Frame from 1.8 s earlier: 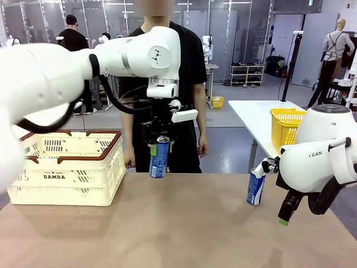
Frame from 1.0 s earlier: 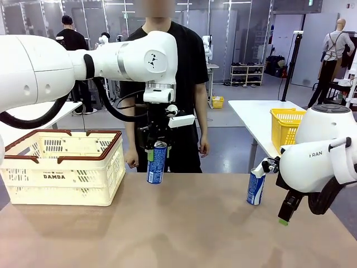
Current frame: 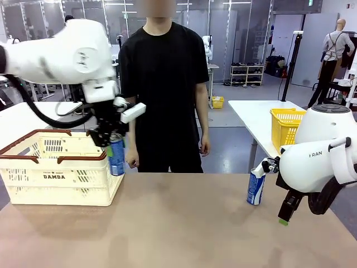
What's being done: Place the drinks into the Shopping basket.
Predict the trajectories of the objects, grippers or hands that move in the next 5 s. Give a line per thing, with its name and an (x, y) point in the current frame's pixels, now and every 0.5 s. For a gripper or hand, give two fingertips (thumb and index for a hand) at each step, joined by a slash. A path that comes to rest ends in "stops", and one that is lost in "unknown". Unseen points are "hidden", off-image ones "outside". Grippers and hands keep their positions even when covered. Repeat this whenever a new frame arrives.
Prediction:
blue drink can: (116, 155) (107, 145) (98, 134) (89, 124) (90, 127) (91, 133) (94, 144) (98, 155) (99, 166) (98, 173) (97, 175)
robot's left gripper: (114, 154)/(126, 147) (82, 135)/(92, 125) (77, 126)/(84, 116) (85, 123)/(91, 114) (87, 125)/(92, 116) (87, 131)/(93, 124) (93, 143)/(99, 137) (95, 153)/(101, 147) (97, 163)/(103, 156) (97, 169)/(103, 162) (98, 172)/(103, 166)

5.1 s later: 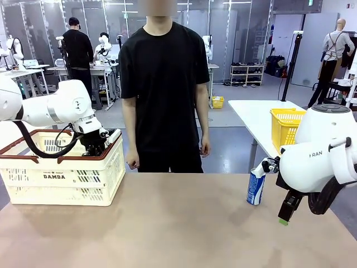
robot's left gripper: (98, 172)/(104, 165) (96, 171)/(105, 161) (90, 155)/(100, 144) (87, 149)/(98, 138) (88, 150)/(98, 138) (88, 150)/(98, 138) (88, 150)/(98, 138) (88, 150)/(98, 138) (75, 147)/(87, 133) (51, 168)/(68, 150) (44, 178)/(66, 160)
robot's right gripper: (295, 205)/(284, 222) (295, 205)/(284, 222) (295, 205)/(284, 222) (295, 205)/(284, 222) (295, 205)/(284, 222) (295, 205)/(284, 222) (290, 189)/(280, 207) (286, 157)/(276, 174) (278, 153)/(270, 167) (270, 155)/(263, 168) (262, 159)/(256, 172)

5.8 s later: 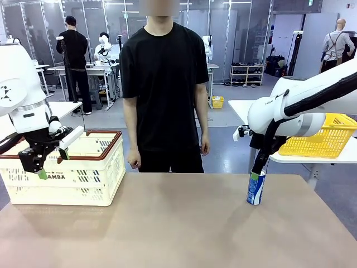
blue drink can: (256, 186) (256, 186) (256, 185) (255, 182) (251, 177) (233, 178) (209, 189) (194, 195) (181, 199) (179, 203) (178, 204)
robot's right gripper: (261, 164)/(255, 177) (260, 172)/(254, 184) (259, 175)/(254, 184) (256, 178)/(255, 182) (255, 170)/(252, 178) (230, 163)/(229, 173) (207, 178)/(210, 189) (190, 186)/(195, 197) (177, 189)/(182, 200) (175, 194)/(181, 205) (174, 189)/(185, 205)

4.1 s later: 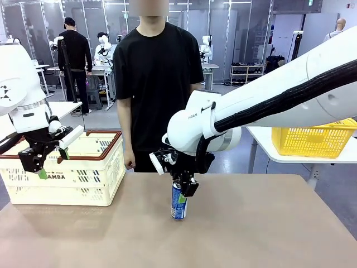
hand on the left: (134, 166)/(131, 164) (136, 166)/(132, 165) (137, 166)/(133, 165) (136, 166)/(133, 164) (136, 166)/(132, 164) (137, 166)/(133, 165) (140, 166)/(136, 165) (144, 166)/(141, 164) (149, 165)/(146, 164) (154, 166)/(151, 164) (160, 166)/(156, 165)
hand on the right: (196, 154)/(197, 158) (198, 154)/(199, 157) (198, 154)/(199, 157) (197, 154)/(198, 157) (196, 153)/(197, 157) (198, 153)/(199, 157) (202, 152)/(202, 156) (207, 152)/(208, 156) (212, 152)/(213, 156) (218, 154)/(219, 158) (223, 156)/(224, 161)
robot's left gripper: (44, 177)/(65, 159) (44, 177)/(65, 159) (44, 177)/(65, 159) (44, 177)/(65, 159) (44, 177)/(65, 159) (44, 177)/(65, 159) (44, 177)/(66, 159) (44, 177)/(66, 159) (74, 167)/(92, 148) (143, 151)/(157, 134) (163, 154)/(176, 139)
robot's right gripper: (176, 190)/(181, 200) (174, 194)/(181, 205) (174, 189)/(186, 205) (178, 182)/(191, 199) (201, 159)/(212, 177) (249, 160)/(256, 180) (276, 180)/(276, 199) stops

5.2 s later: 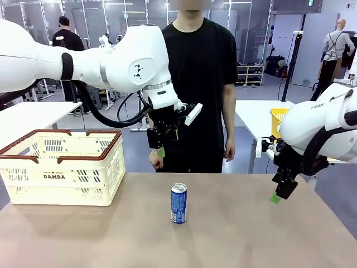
blue drink can: (178, 204) (178, 204) (178, 204) (178, 204) (178, 204) (178, 204) (178, 204) (178, 201) (178, 196) (178, 192) (161, 179)
hand on the left: (162, 166)/(158, 165) (165, 167)/(161, 165) (166, 168)/(162, 166) (165, 168)/(162, 166) (163, 168)/(159, 167) (158, 168)/(155, 167) (153, 168)/(150, 166) (151, 167)/(148, 166) (151, 167)/(148, 165) (151, 166)/(148, 165) (158, 165)/(155, 165)
hand on the right: (225, 157)/(226, 161) (229, 159)/(230, 164) (231, 161)/(232, 166) (230, 161)/(231, 166) (226, 160)/(227, 165) (222, 159)/(223, 164) (219, 159)/(219, 163) (218, 159)/(218, 163) (218, 159)/(218, 164) (218, 160)/(218, 164) (221, 161)/(222, 165)
robot's left gripper: (162, 153)/(175, 138) (162, 154)/(174, 139) (172, 171)/(183, 154) (173, 186)/(183, 168) (174, 195)/(184, 177) (173, 200)/(183, 183) (175, 202)/(184, 184) (178, 201)/(183, 190) (181, 198)/(182, 195) (180, 195)/(186, 184) (159, 177)/(166, 165)

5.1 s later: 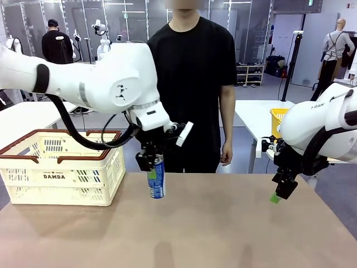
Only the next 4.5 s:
blue drink can: (156, 176) (153, 179) (155, 180) (120, 149) (91, 134) (71, 131) (69, 131) (68, 132) (63, 133) (62, 139)
hand on the left: (160, 165)/(156, 165) (163, 165)/(160, 165) (161, 165)/(158, 165) (151, 164)/(148, 162) (145, 163)/(141, 162) (142, 163)/(138, 164) (139, 162)/(136, 163) stops
hand on the right: (222, 161)/(223, 165) (225, 162)/(225, 166) (222, 161)/(223, 165) (216, 160)/(217, 164) (211, 159)/(212, 163) (208, 158)/(208, 162) (204, 157)/(205, 162) stops
robot's left gripper: (155, 175)/(161, 164) (151, 177)/(158, 166) (152, 178)/(159, 167) (128, 148)/(136, 136) (77, 131)/(85, 121) (67, 129)/(72, 120) (63, 130)/(67, 122) (65, 130)/(69, 122) (60, 130)/(64, 122) (59, 137)/(64, 130)

